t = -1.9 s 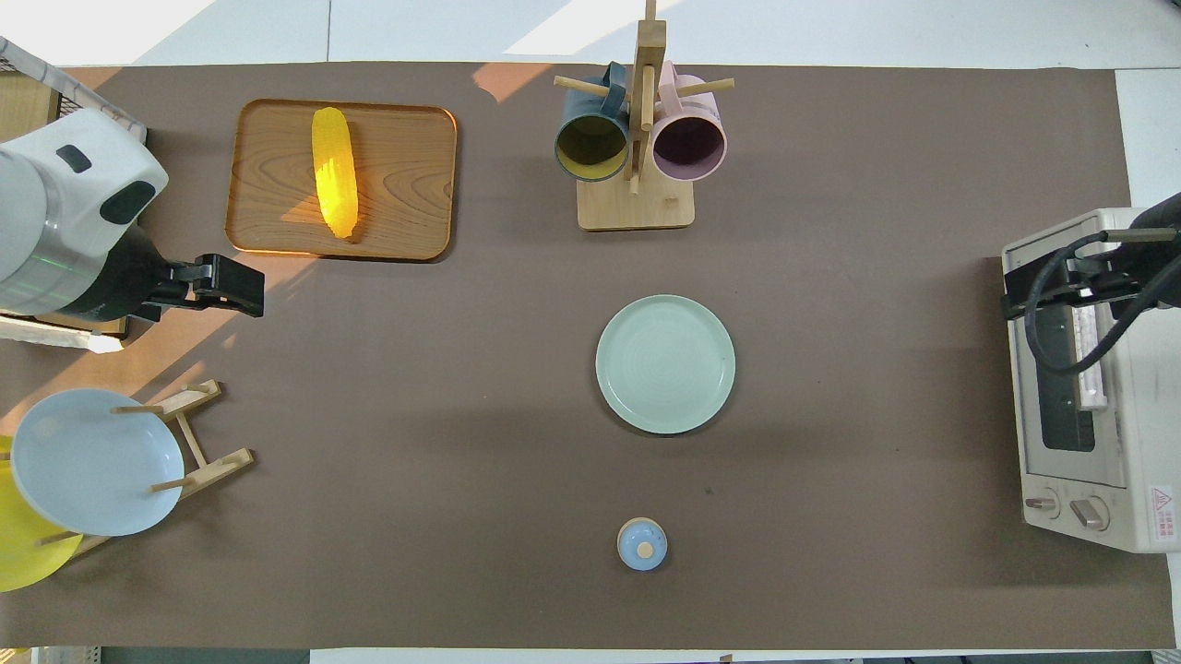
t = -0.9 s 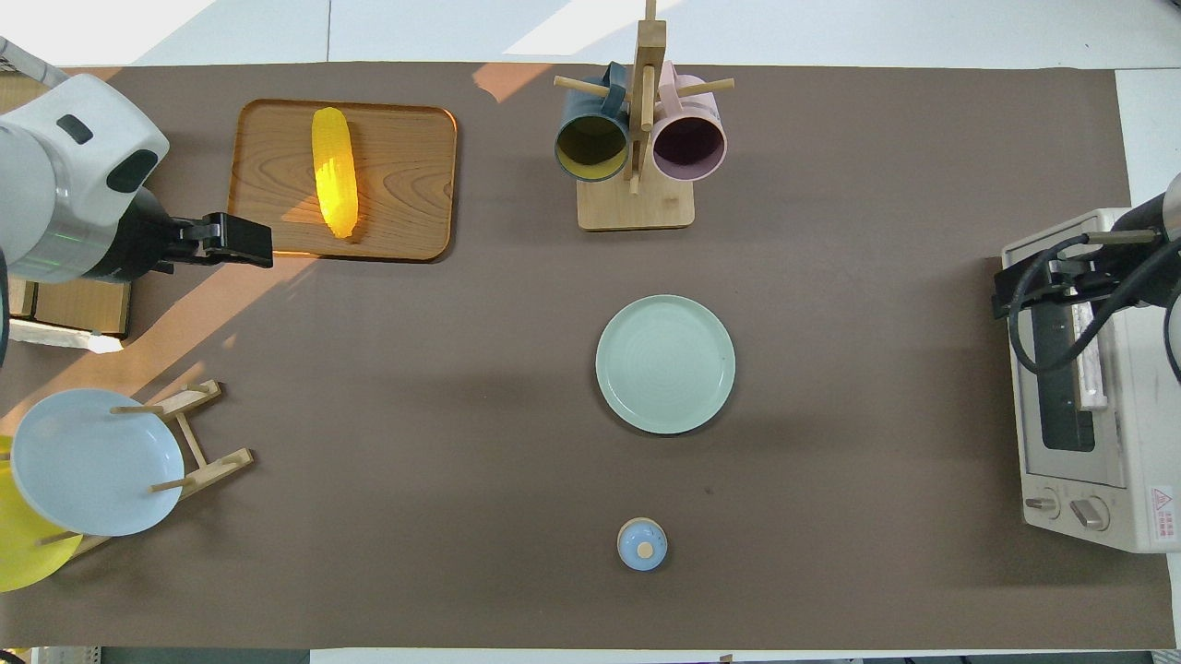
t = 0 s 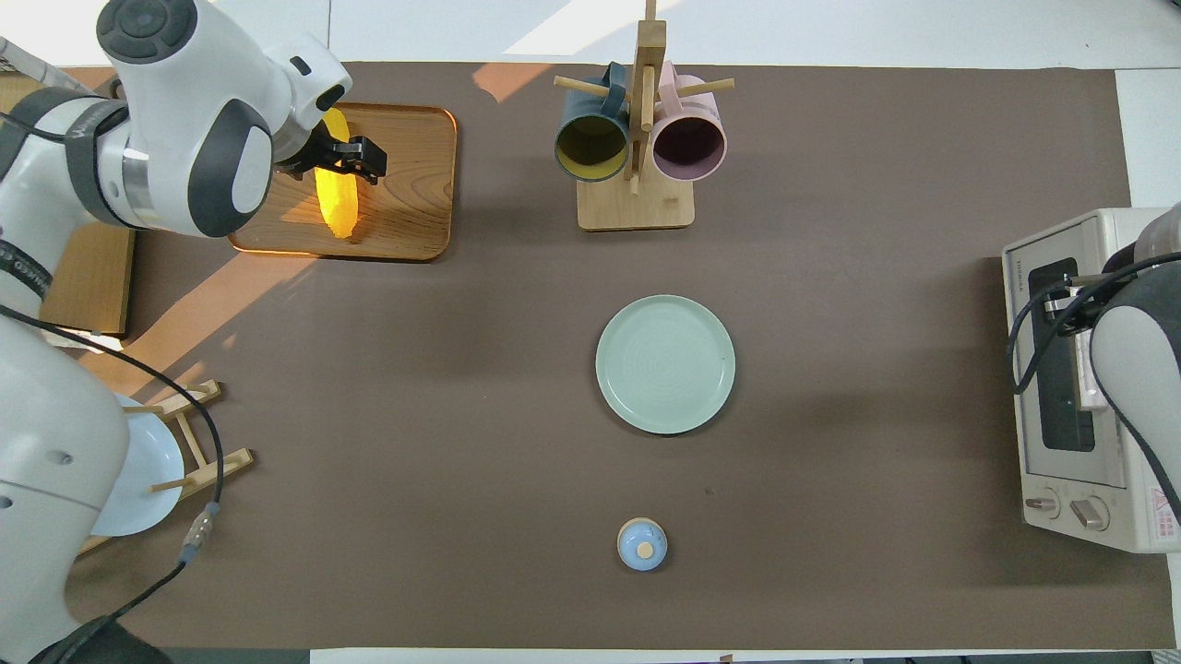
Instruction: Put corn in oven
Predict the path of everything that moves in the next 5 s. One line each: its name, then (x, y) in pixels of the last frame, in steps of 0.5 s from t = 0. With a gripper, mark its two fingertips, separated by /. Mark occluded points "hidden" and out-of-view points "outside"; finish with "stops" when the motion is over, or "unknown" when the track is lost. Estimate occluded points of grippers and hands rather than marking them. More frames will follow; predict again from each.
yellow corn cob: (334, 172) (334, 172) (334, 172) (334, 172) (338, 169) (370, 186) (480, 289) (591, 362) (656, 387) (668, 381) (669, 366)
oven door with glass window: (1065, 350) (1065, 350) (1051, 350) (1015, 353) (973, 358) (957, 361) stops
robot's left gripper: (369, 173)/(300, 170) (373, 156)/(309, 152) (368, 158)/(305, 154) (359, 157)/(303, 154) (355, 155)/(321, 153) (385, 158)/(345, 155) (506, 277)/(465, 277) (607, 339)/(567, 337) (683, 372)/(646, 371) (684, 354)/(647, 354) (684, 342)/(625, 344)
robot's right gripper: (1066, 325)/(1065, 325) (1082, 342)/(1081, 342) (1066, 342)/(1065, 342) (987, 345)/(986, 345) (903, 351)/(903, 351) (885, 353)/(883, 353) (947, 329)/(896, 331) (1015, 339)/(945, 341) (1067, 320)/(971, 323) stops

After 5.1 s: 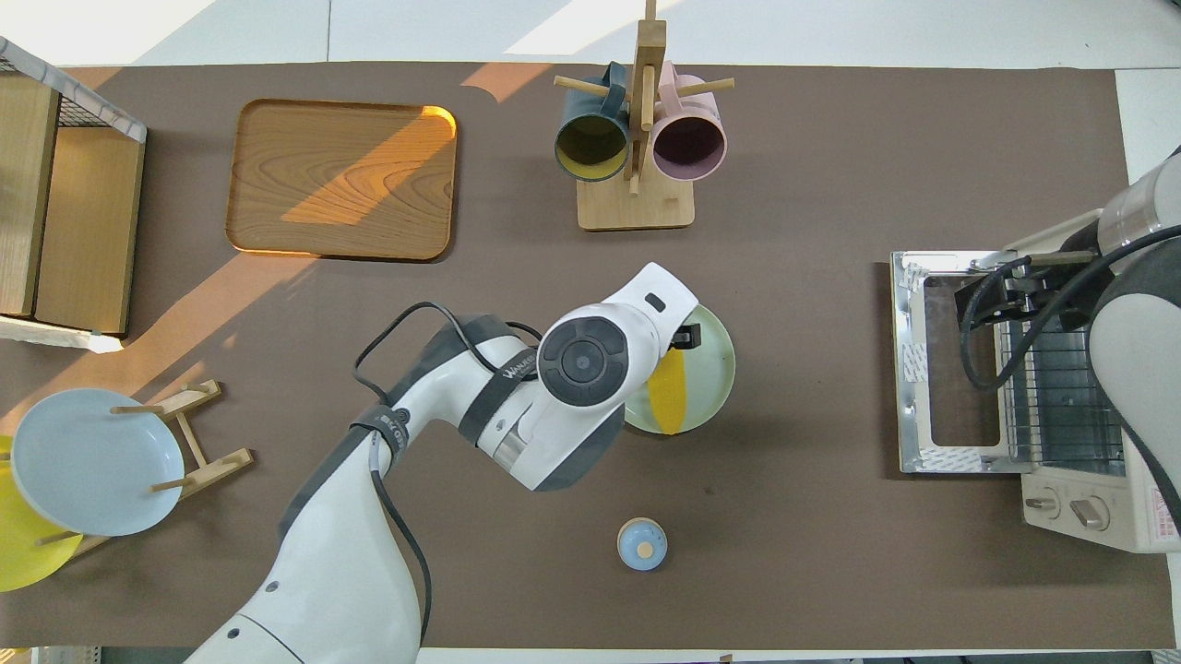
yellow corn cob: (670, 363) (670, 363) (670, 363) (670, 363) (670, 363) (697, 347) (827, 326) (996, 344) hidden hidden (1087, 365)
pale green plate: (664, 363) (664, 363) (664, 363) (664, 363) (664, 363) (683, 348) (807, 328) (972, 345) hidden hidden hidden
robot's left gripper: (676, 329)/(611, 333) (533, 237)/(459, 256) (346, 204)/(264, 209) (249, 265)/(156, 268) (281, 307)/(190, 305) (273, 299)/(180, 297) (277, 298)/(185, 297) (273, 297)/(181, 296) (244, 290)/(152, 294) stops
robot's right gripper: (1063, 319)/(967, 323) (958, 293)/(869, 300) (708, 319)/(631, 323) (611, 335)/(555, 340) (612, 359)/(581, 362) (622, 353)/(619, 353) (733, 317)/(731, 317) (920, 328)/(918, 328) (994, 353)/(991, 353) (1010, 362)/(1006, 363) (1006, 341)/(965, 346)

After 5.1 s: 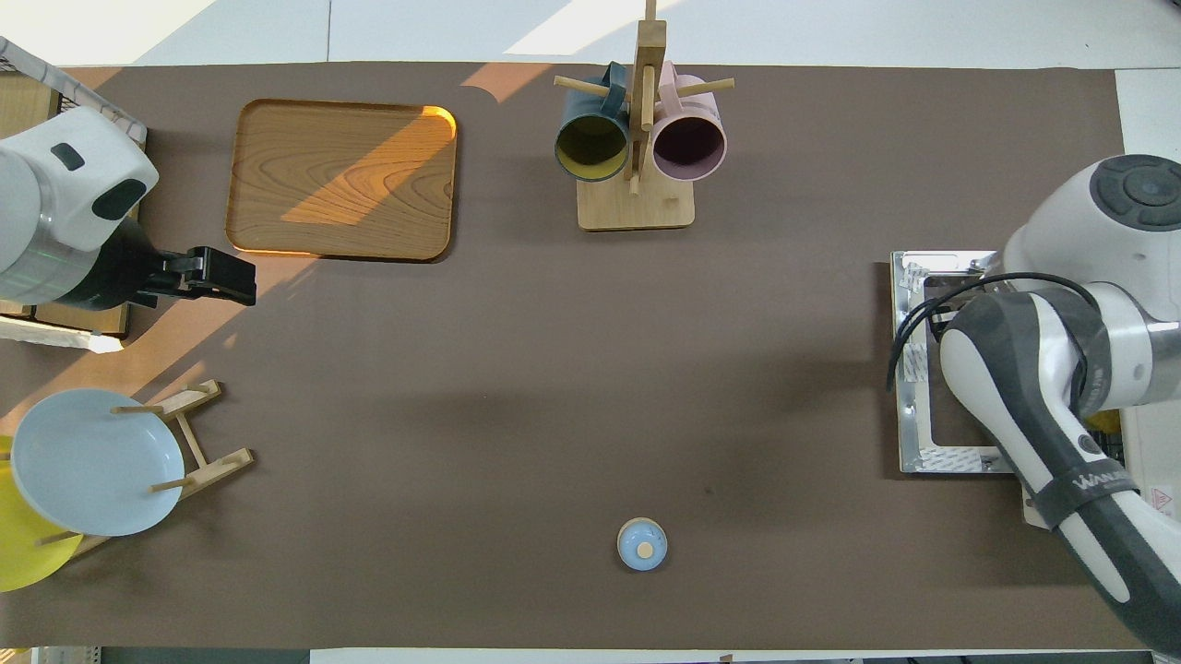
pale green plate: hidden (1083, 354) (1083, 354) (1089, 353) hidden hidden hidden hidden hidden (1120, 350) (1120, 350)
oven door with glass window: (956, 361) (956, 361) (956, 361) (965, 360) (1012, 355) (1039, 352) (1039, 352) (1043, 352) (1059, 351) stops
robot's right gripper: (982, 336)/(946, 340) (869, 335)/(868, 335) (872, 347)/(872, 347) (895, 348)/(894, 348) (1013, 333)/(1013, 333) (1093, 343)/(1092, 343) (1019, 330)/(1019, 330) (1010, 347)/(1009, 347) (1040, 354)/(1031, 355) (1091, 339)/(1063, 342) (1142, 304)/(1040, 318)

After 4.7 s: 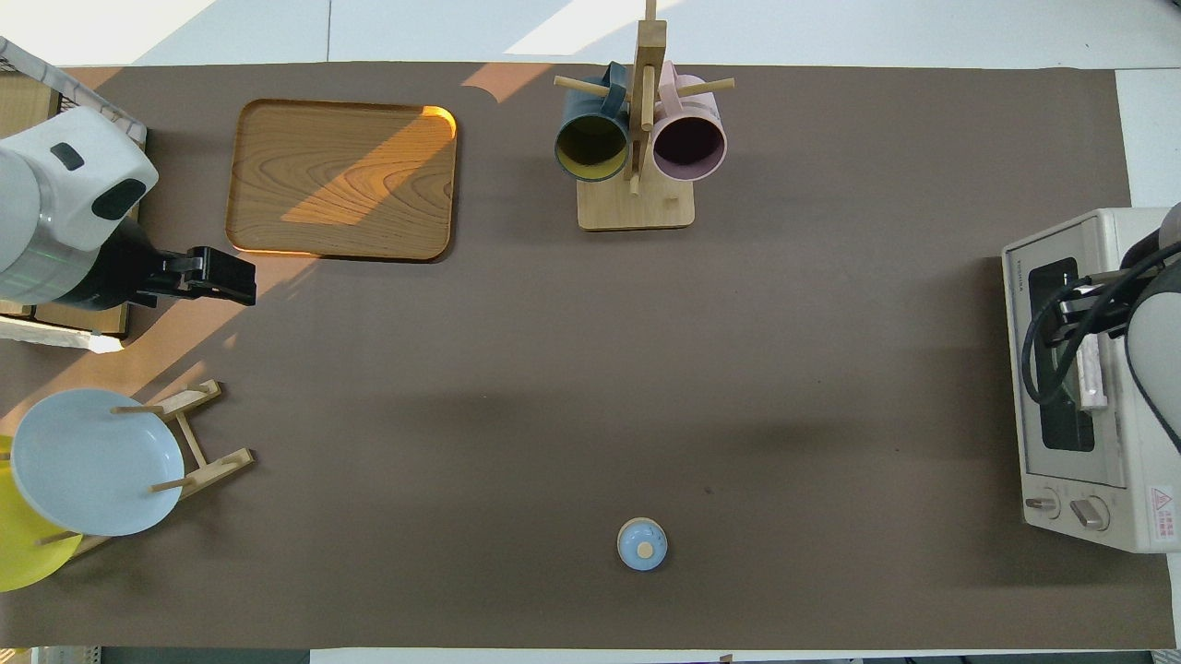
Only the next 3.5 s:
robot's right gripper: (1109, 327)/(1052, 336) (1139, 297)/(1037, 312) (1131, 295)/(1031, 308) (1135, 291)/(1034, 304) stops

